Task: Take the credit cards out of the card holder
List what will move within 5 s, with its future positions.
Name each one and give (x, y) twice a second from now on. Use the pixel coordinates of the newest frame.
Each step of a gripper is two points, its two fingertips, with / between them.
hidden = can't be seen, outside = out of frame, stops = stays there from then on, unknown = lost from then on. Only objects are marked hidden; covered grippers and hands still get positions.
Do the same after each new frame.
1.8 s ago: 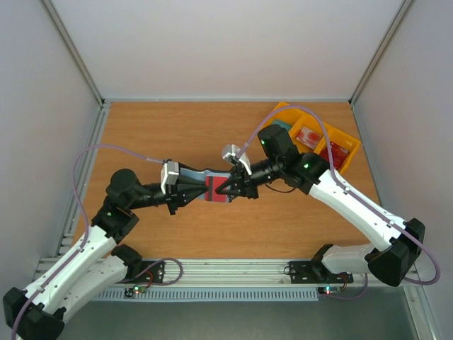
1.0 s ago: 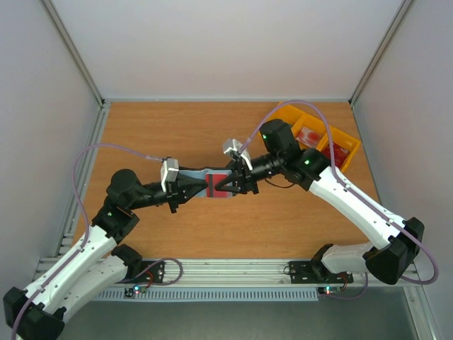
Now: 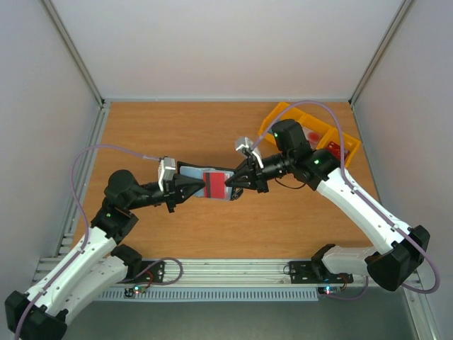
black card holder with clear sleeves: (207, 181) (215, 183) (215, 181) (215, 178) (221, 175) (227, 186) (233, 202) (237, 204) (241, 205) stops
red and white credit card with black stripe: (214, 185) (215, 187) (216, 188) (215, 183) (208, 176) (206, 181) (206, 189) (210, 194) (214, 200) (212, 191) (209, 174)
robot's left gripper: (203, 180)/(203, 180) (203, 183)/(203, 183) (206, 184)/(207, 191) (209, 188)/(210, 189) (203, 185)/(203, 185) (196, 182)/(196, 182) (195, 186)/(195, 186) (200, 183)/(200, 183) (205, 193)/(205, 193) (203, 187)/(203, 187) (202, 176)/(202, 176)
robot's right gripper: (226, 184)/(226, 183) (234, 185)/(233, 183) (233, 186)/(232, 184) (231, 184)/(231, 182) (239, 179)/(239, 177) (245, 183)/(246, 182) (244, 198)/(245, 198) (254, 199)/(261, 199) (263, 167)/(272, 161) (231, 200)/(229, 178) (226, 191)/(224, 175)

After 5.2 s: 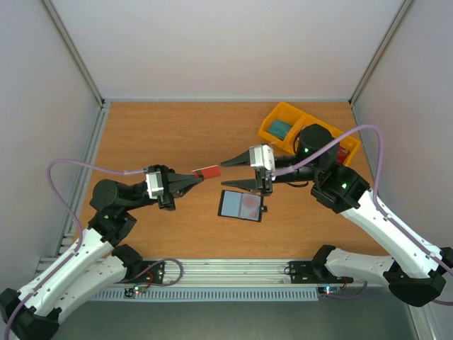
red and white credit card with black stripe: (207, 172) (208, 171) (248, 124) (299, 135) (309, 139) stops
robot's left gripper: (201, 175)/(201, 175) (203, 174)/(203, 174) (186, 156)/(205, 178) (152, 174)/(176, 176) (156, 176)/(179, 178) (157, 178)/(180, 179) (157, 178)/(180, 179) (159, 178)/(181, 179) (163, 177)/(184, 179) (167, 181)/(187, 182) (183, 201)/(200, 198)
robot's right gripper: (223, 184)/(222, 168) (216, 174)/(216, 174) (247, 124)/(247, 124) (310, 128)/(310, 128) (310, 133)/(310, 133) (310, 132)/(310, 130) (309, 138)/(310, 129) (304, 135)/(313, 113) (292, 88)/(317, 70) (253, 186)/(273, 175) (251, 212)/(266, 206)

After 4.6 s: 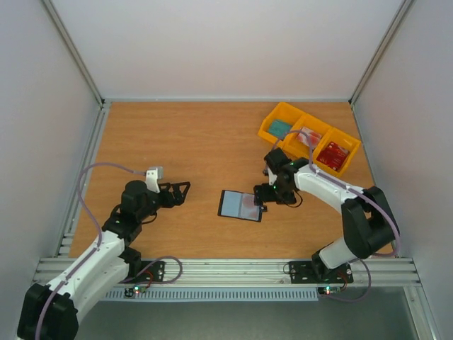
black card holder with clear sleeves: (241, 205) (237, 206) (234, 206) (238, 208) (240, 208) (240, 203) (238, 187) (234, 173) (233, 173) stops
robot's left gripper: (168, 183)/(188, 183) (189, 205)/(206, 201) (215, 199)/(230, 195) (222, 204)/(233, 203) (230, 202)/(237, 202) (236, 199)/(236, 199) (235, 188)/(235, 190) (217, 172)/(217, 174) (216, 167)/(216, 169) (215, 171)/(215, 173) (216, 173)/(216, 175)
robot's right gripper: (256, 206)/(275, 196) (249, 210)/(263, 204) (244, 209)/(256, 204) (244, 209)/(255, 204) (243, 209)/(254, 204) (248, 208)/(259, 203) (258, 183)/(268, 170) (269, 176)/(271, 147) (257, 180)/(257, 164) (255, 171)/(255, 164) (250, 173)/(250, 161)

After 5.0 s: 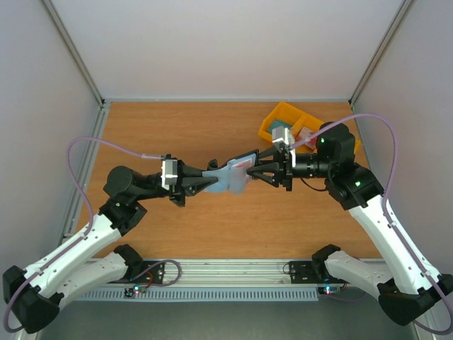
black card holder with clear sleeves: (231, 173) (231, 171) (227, 165) (223, 155) (248, 150) (225, 159) (218, 168) (215, 167) (214, 166) (218, 169) (221, 167)
robot's left gripper: (216, 173)/(216, 175) (215, 171)/(216, 173) (211, 153)/(218, 172) (208, 144)/(225, 171) (208, 149)/(223, 179) (220, 172)/(224, 183) (219, 174)/(221, 181) (218, 173)/(219, 178) (218, 174)/(218, 174) (218, 177)/(218, 177) (216, 177)/(216, 177)
robot's right gripper: (248, 173)/(248, 161) (236, 184)/(234, 167) (235, 169)/(235, 167) (220, 160)/(221, 158) (259, 146)/(260, 144) (227, 164)/(228, 162) (225, 177)/(225, 175) (220, 175)/(220, 172) (223, 172)/(223, 168) (231, 177)/(230, 167) (237, 175)/(236, 172)

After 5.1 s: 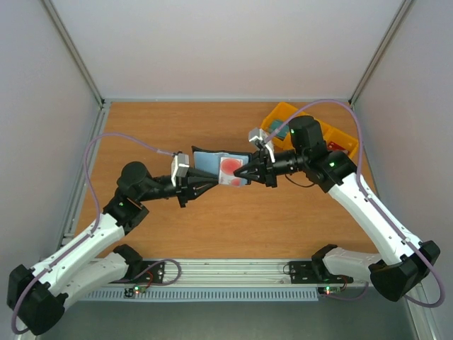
black card holder with clear sleeves: (222, 166) (219, 165) (219, 168) (218, 167) (217, 167) (219, 169) (222, 171) (226, 173) (229, 175) (229, 178) (220, 179)
robot's left gripper: (216, 176)/(217, 178) (217, 171)/(218, 178) (217, 176)/(217, 176) (216, 175)/(216, 175) (215, 176)/(215, 176) (214, 177)/(214, 177) (214, 176)/(214, 178) (216, 168)/(218, 177) (216, 168)/(219, 182) (211, 160)/(218, 187) (212, 164)/(213, 193)
robot's right gripper: (235, 174)/(235, 172) (231, 174)/(230, 172) (232, 181)/(230, 171) (237, 178)/(236, 173) (242, 179)/(240, 166) (239, 178)/(239, 176) (241, 177)/(241, 175) (244, 179)/(244, 177) (242, 185)/(242, 184) (240, 188)/(240, 187) (241, 196)/(241, 194)

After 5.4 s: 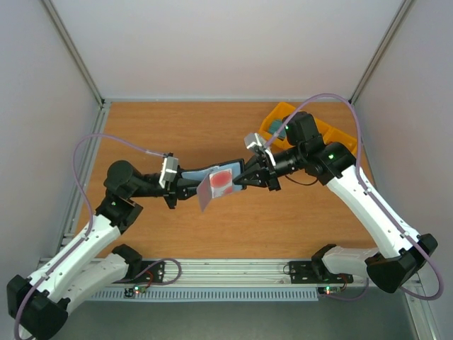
black card holder with clear sleeves: (213, 181) (209, 177) (205, 174) (206, 172) (211, 171) (226, 158) (222, 155) (208, 172) (208, 177) stops
robot's left gripper: (210, 181)/(210, 181) (201, 164)/(201, 164) (195, 168)/(195, 169) (198, 169)/(198, 169) (201, 171)/(202, 172) (174, 148)/(187, 157) (201, 163)/(205, 170) (209, 175)/(211, 181) (207, 176)/(209, 182) (207, 176)/(208, 183) (211, 180)/(211, 180)
robot's right gripper: (234, 183)/(234, 181) (225, 179)/(225, 171) (219, 182)/(218, 169) (223, 188)/(221, 179) (221, 178)/(221, 176) (231, 162)/(231, 160) (230, 161)/(231, 159) (220, 180)/(220, 177) (221, 184)/(221, 182) stops

